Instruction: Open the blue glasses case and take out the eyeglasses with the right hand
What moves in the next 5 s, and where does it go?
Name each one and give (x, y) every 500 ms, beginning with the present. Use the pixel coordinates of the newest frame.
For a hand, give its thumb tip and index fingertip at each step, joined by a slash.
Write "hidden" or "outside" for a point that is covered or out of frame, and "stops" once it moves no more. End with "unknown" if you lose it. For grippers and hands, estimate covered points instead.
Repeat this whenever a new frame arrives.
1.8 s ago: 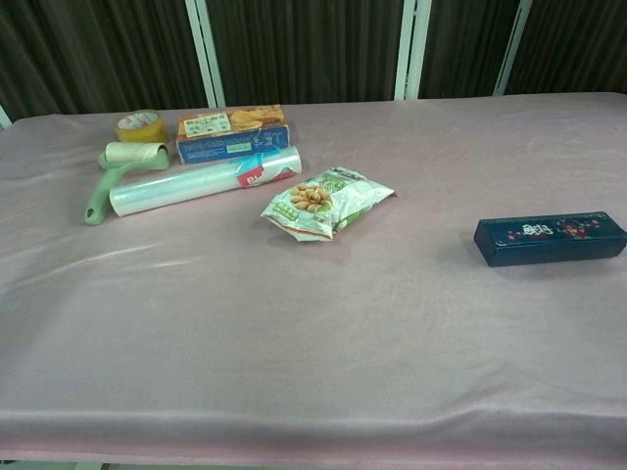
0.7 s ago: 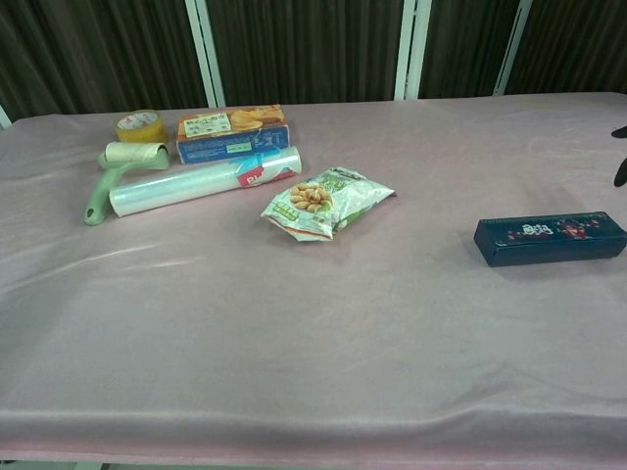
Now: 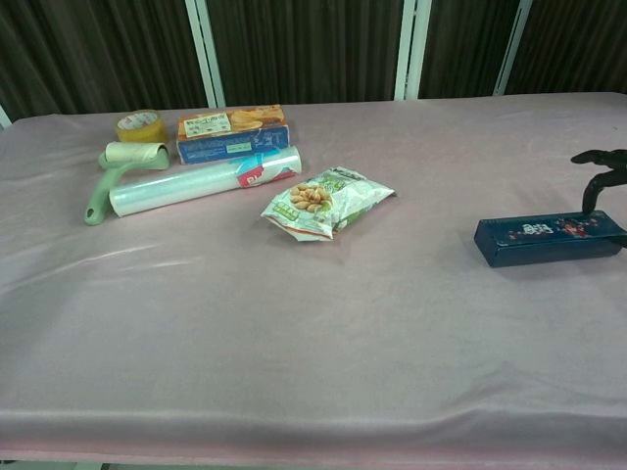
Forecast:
blue glasses case: (550, 240) (551, 239) (547, 229) (539, 225) (539, 227) (536, 230) (524, 259) (535, 288) (567, 283) (578, 279) (578, 279)
wire-rimmed eyeglasses: hidden hidden hidden hidden hidden hidden hidden (555, 275) (565, 260) (567, 253) (567, 253)
right robot hand: (607, 239)/(586, 213) (602, 221)/(586, 215) (592, 192)/(571, 190) (566, 166)/(536, 98) (574, 229)/(521, 179) (545, 275)/(498, 230) (557, 298)/(515, 253) (606, 308)/(569, 259) (625, 269)/(610, 238) (625, 223)/(612, 200) (602, 222)/(579, 201)

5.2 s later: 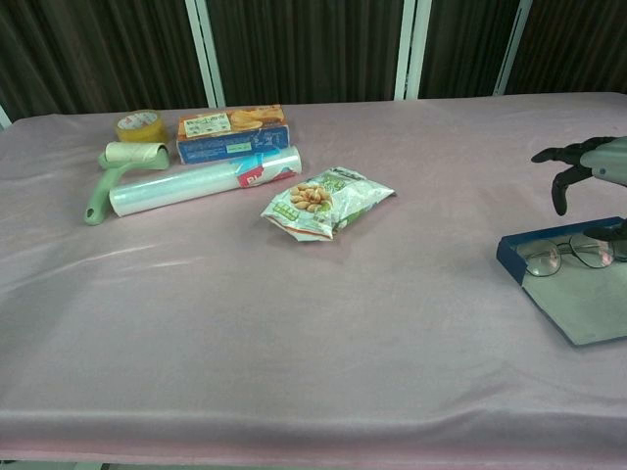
blue glasses case: (578, 279) (578, 279) (575, 278) (543, 237) (511, 214) (529, 206) (556, 209) stops
wire-rimmed eyeglasses: (567, 253) (567, 253) (563, 251) (524, 213) (501, 237) (501, 274) stops
right robot hand: (585, 232)/(561, 214) (576, 236)/(561, 227) (570, 234)/(556, 226) (535, 192)/(524, 181) (505, 172)/(497, 159) (530, 164)/(520, 147) (553, 186)/(539, 166) (539, 231)/(522, 212) (524, 255)/(511, 240) (508, 267)/(501, 258) (501, 270)/(499, 265)

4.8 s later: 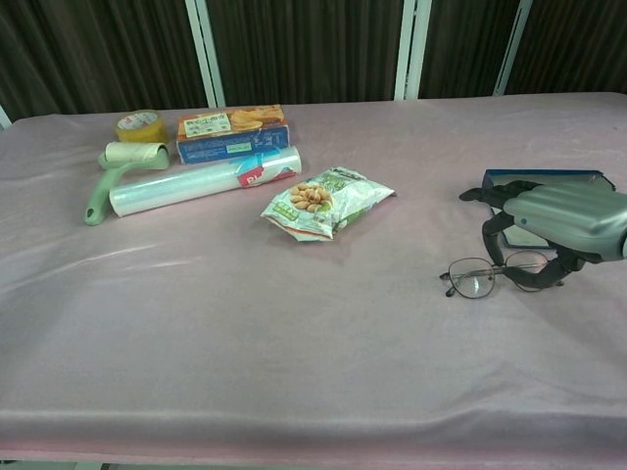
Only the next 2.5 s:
wire-rimmed eyeglasses: (501, 275) (500, 277) (358, 282) (248, 306) stops
right robot hand: (503, 270)/(500, 264) (499, 269)/(499, 265) (357, 274)/(359, 270) (241, 291)/(233, 277) (285, 233)/(269, 201) outside

